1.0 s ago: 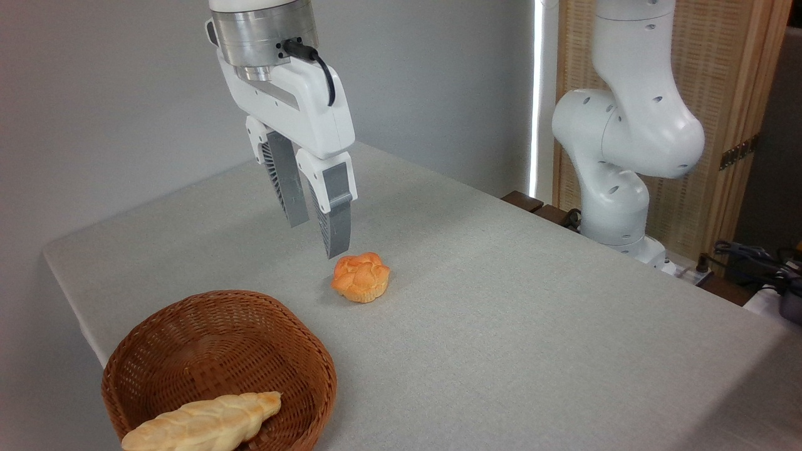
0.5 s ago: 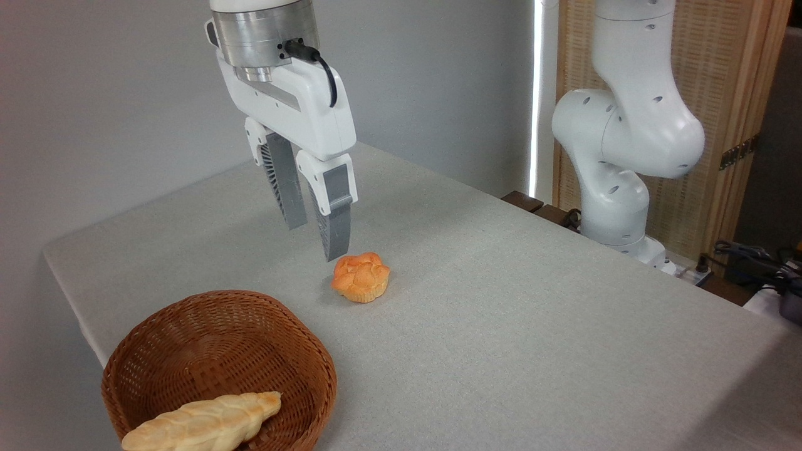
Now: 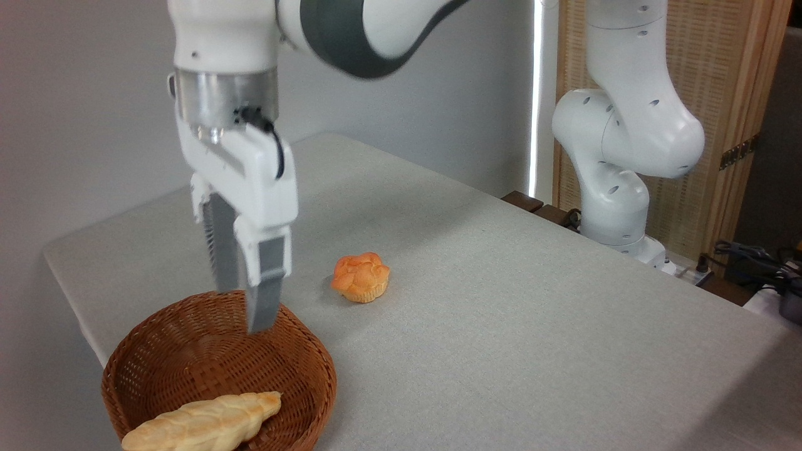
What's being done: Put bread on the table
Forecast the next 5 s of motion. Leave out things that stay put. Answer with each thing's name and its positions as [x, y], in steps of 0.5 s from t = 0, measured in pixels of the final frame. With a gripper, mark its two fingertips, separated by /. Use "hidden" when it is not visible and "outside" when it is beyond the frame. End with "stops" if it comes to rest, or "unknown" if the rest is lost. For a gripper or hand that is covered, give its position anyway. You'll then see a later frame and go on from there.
long braided bread: [202, 425] [202, 425] [202, 425] [204, 427] [201, 426] [197, 413] [222, 355] [315, 295] [375, 266] [401, 310] [439, 380]
robot gripper: [227, 292]/[259, 331] [191, 360]/[220, 405] [184, 400]/[209, 445] [188, 420]/[209, 450] [186, 415]/[203, 448] [187, 402]/[199, 426] [211, 342]/[228, 363] [300, 284]/[322, 303] [357, 257]/[382, 277] [348, 249]/[382, 276] [329, 235]/[371, 264]

